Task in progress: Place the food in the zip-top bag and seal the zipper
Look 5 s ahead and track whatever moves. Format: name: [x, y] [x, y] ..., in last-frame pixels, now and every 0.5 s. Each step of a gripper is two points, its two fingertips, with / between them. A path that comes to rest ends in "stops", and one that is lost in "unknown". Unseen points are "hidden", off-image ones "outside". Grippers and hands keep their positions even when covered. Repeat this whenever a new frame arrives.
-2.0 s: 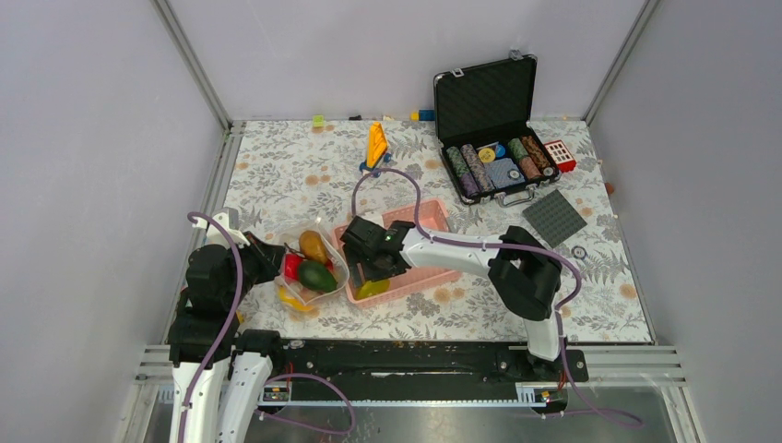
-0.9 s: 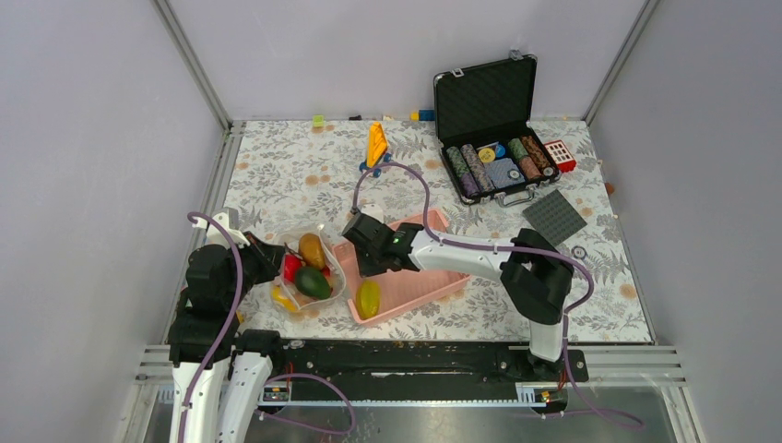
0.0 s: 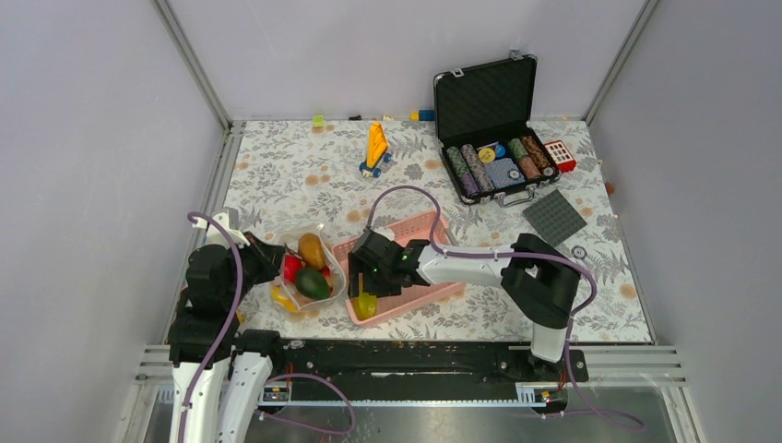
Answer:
yellow starfruit: [364, 302] [362, 302] [363, 269] [313, 245] [298, 256] [298, 259] [295, 265] [302, 267] [310, 275] [312, 278] [316, 280]
orange-yellow toy food: [283, 299] [281, 299] [281, 299] [281, 299] [281, 299] [278, 298] [267, 295] stops
right gripper: [353, 296]/[375, 295] [354, 295]/[375, 295] [354, 261]/[370, 275] [308, 244]/[331, 263] [292, 256]/[315, 275] [292, 262]/[312, 281] [290, 267]/[306, 287] [294, 256]/[307, 288] [308, 262]/[320, 294] [328, 261]/[336, 296] [339, 266]/[346, 295]

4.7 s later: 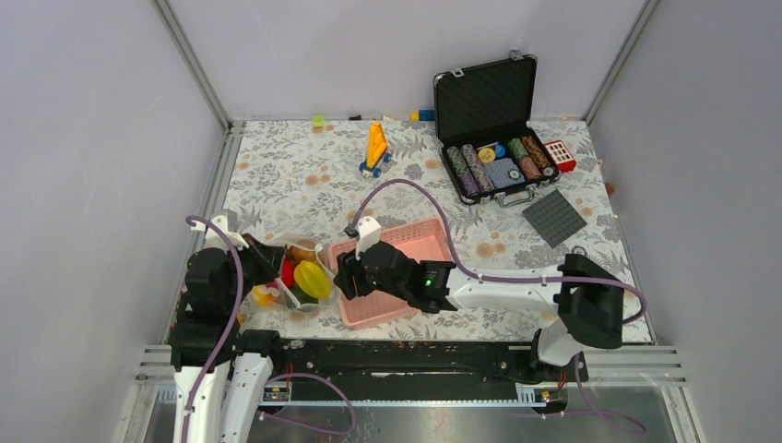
yellow starfruit: [313, 279] [319, 280] [329, 280] [358, 274] [386, 269] [385, 269] [369, 268] [368, 264] [360, 261] [358, 256] [356, 250]
clear zip-top bag with white dots: [297, 274] [301, 274] [310, 274] [339, 271] [366, 268] [369, 261] [360, 254] stops
pink plastic basket: [397, 272] [397, 272] [401, 271] [425, 265] [450, 259] [464, 255] stops
dark green avocado: [305, 290] [310, 290] [319, 289] [348, 282] [376, 280] [378, 282] [367, 278] [369, 275] [370, 273] [372, 265] [374, 257]
brown potato: [302, 256] [307, 255] [316, 254] [343, 251] [373, 248] [374, 240] [355, 231] [354, 235] [359, 233] [350, 240] [342, 247]
red pepper: [290, 272] [294, 272] [303, 273] [328, 271] [358, 272] [364, 270] [350, 265] [348, 263] [352, 260] [355, 268] [358, 275]
orange-yellow toy food: [265, 295] [268, 295] [276, 295] [308, 297] [339, 300] [349, 296] [348, 291] [357, 297] [358, 295] [352, 284] [346, 274]
left gripper: [285, 248]/[285, 253] [289, 249]/[289, 254] [298, 250]/[297, 255] [322, 250]/[321, 255] [354, 253]/[352, 258] [368, 252]/[365, 257] [354, 247]/[351, 252] [344, 248]/[342, 253] [348, 247]/[345, 253] [356, 253]/[347, 266] [365, 259]/[350, 280]
right gripper: [337, 261]/[343, 296] [341, 270]/[348, 294] [349, 276]/[358, 291] [382, 266]/[390, 284] [409, 257]/[417, 277] [393, 248]/[402, 265] [363, 241]/[374, 252] [368, 238]/[378, 248] [379, 236]/[389, 244] [363, 231]/[375, 237] [348, 227]/[361, 230]

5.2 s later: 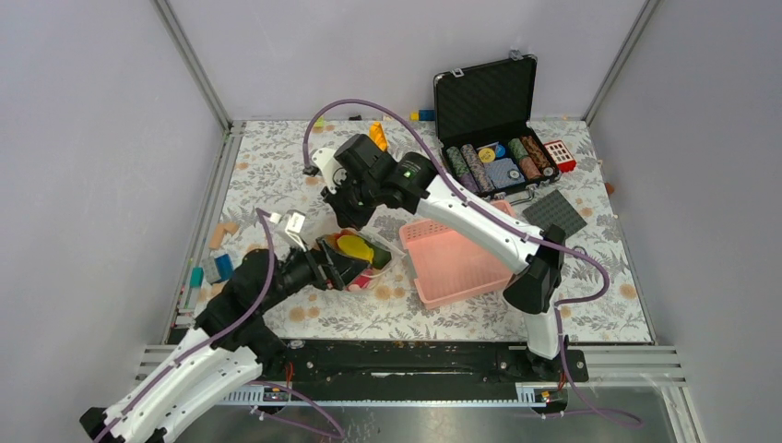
yellow starfruit: [354, 248] [353, 255] [351, 258] [349, 260] [351, 261] [351, 263] [351, 262] [351, 257] [351, 252] [360, 246] [368, 226]
clear zip-top bag with white dots: [359, 257] [352, 260] [351, 262] [349, 262] [349, 263] [349, 263] [347, 263] [344, 261] [347, 263] [366, 255] [372, 242]
dark green avocado: [375, 255] [373, 260] [369, 266] [367, 270] [368, 272] [369, 272] [368, 271] [366, 264] [373, 260] [388, 252] [398, 235]
brown potato: [336, 251] [325, 257] [327, 254] [328, 252] [328, 252] [328, 252] [328, 252] [324, 251] [321, 256] [340, 254] [348, 234]
red pepper: [358, 278] [355, 281] [350, 284] [345, 285] [344, 286] [342, 286] [343, 285] [345, 283] [352, 280] [373, 274] [381, 253]
orange-yellow toy food: [338, 270] [324, 269] [318, 267] [317, 266] [317, 266] [318, 267] [318, 267] [319, 266] [319, 272] [342, 268] [346, 251]
left gripper: [365, 262]/[347, 286] [319, 240]/[307, 270] [320, 231]/[317, 256] [317, 233]/[315, 255] [313, 236]/[314, 256] [311, 241]/[313, 257] [310, 247]/[312, 257] [308, 250]/[309, 257] [304, 250]/[303, 256] [331, 239]/[322, 267] [344, 240]/[332, 273]
right gripper: [342, 225]/[356, 228] [342, 227]/[357, 229] [342, 228]/[358, 228] [350, 236]/[370, 241] [359, 245]/[385, 257] [384, 264]/[410, 286] [379, 283]/[401, 303] [382, 277]/[402, 294] [384, 252]/[393, 261] [392, 242]/[399, 248] [408, 218]/[414, 223]

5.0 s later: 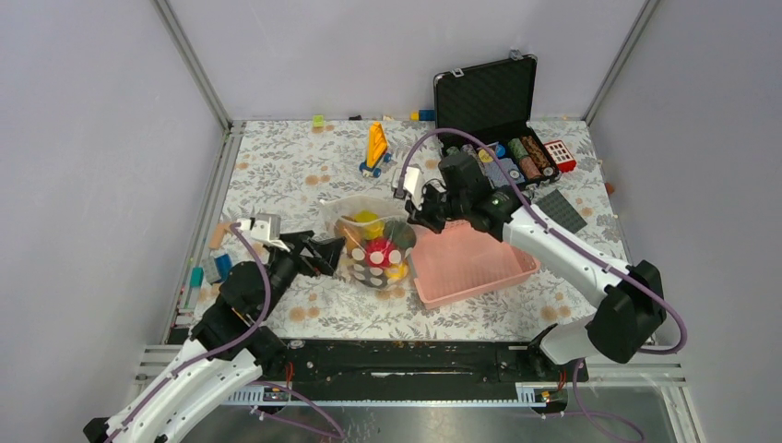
clear zip-top bag with white dots: [371, 242] [372, 241] [373, 242] [375, 246] [376, 248] [376, 248] [377, 247] [375, 246] [368, 249] [360, 255] [359, 258]
brown potato: [348, 234] [349, 233] [349, 234] [352, 239] [353, 241] [353, 241] [353, 238] [355, 235] [355, 238] [353, 247] [352, 250]
orange-yellow toy food: [346, 251] [347, 250] [347, 251] [348, 253] [349, 255] [349, 255] [349, 253] [343, 251] [332, 255] [325, 262] [323, 265]
left gripper: [345, 240]/[332, 273] [340, 239]/[329, 273] [313, 227]/[332, 243] [322, 220]/[337, 242] [326, 213]/[338, 239] [332, 212]/[340, 235] [337, 216]/[341, 230] [342, 220]/[342, 226] [343, 225]/[341, 229] [341, 232]/[340, 236] [340, 233]/[339, 238]
right gripper: [408, 218]/[414, 223] [407, 218]/[413, 223] [407, 219]/[413, 224] [407, 224]/[413, 228] [407, 229]/[413, 234] [407, 229]/[413, 234] [408, 227]/[414, 232] [415, 222]/[421, 227] [418, 224]/[432, 236] [412, 200]/[408, 231] [381, 205]/[383, 231]

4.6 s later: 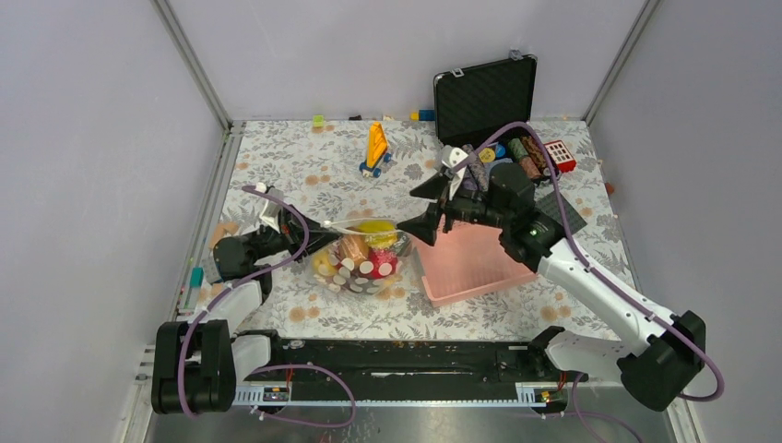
brown potato: [353, 248] [352, 251] [351, 253] [351, 254] [351, 256] stops
right gripper: [411, 192]/[400, 226] [376, 207]/[381, 231] [342, 221]/[362, 236] [333, 227]/[354, 237] [333, 229]/[350, 237] [334, 232]/[346, 236] stops

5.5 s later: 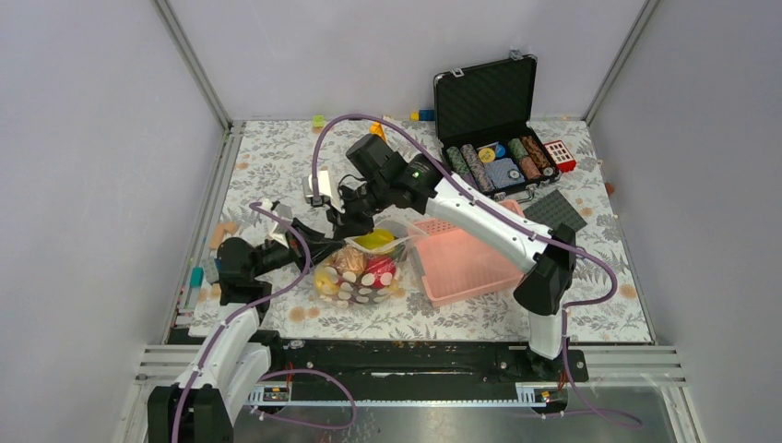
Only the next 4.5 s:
brown potato: [349, 261] [349, 262] [349, 261] [348, 259] [348, 258] [348, 255] [346, 252] [343, 249] stops
red pepper: [380, 272] [380, 272] [379, 272] [378, 271] [378, 272] [376, 272] [373, 271] [367, 270] stops
orange-yellow toy food: [326, 281] [326, 283] [327, 284] [327, 280] [327, 274] [326, 268] [324, 263] stops
left gripper: [345, 241]/[343, 246] [344, 242]/[343, 247] [343, 242]/[342, 247] [342, 241]/[340, 246] [340, 238]/[339, 243] [339, 234]/[337, 240] [336, 229]/[334, 238] [333, 225]/[330, 235] stops
right gripper: [335, 235]/[342, 237] [342, 237]/[349, 240] [350, 237]/[357, 241] [361, 238]/[369, 242] [373, 240]/[381, 243] [385, 242]/[392, 246] [394, 244]/[400, 248] [403, 247]/[409, 252] [414, 253]/[420, 257] [425, 259]/[431, 264]

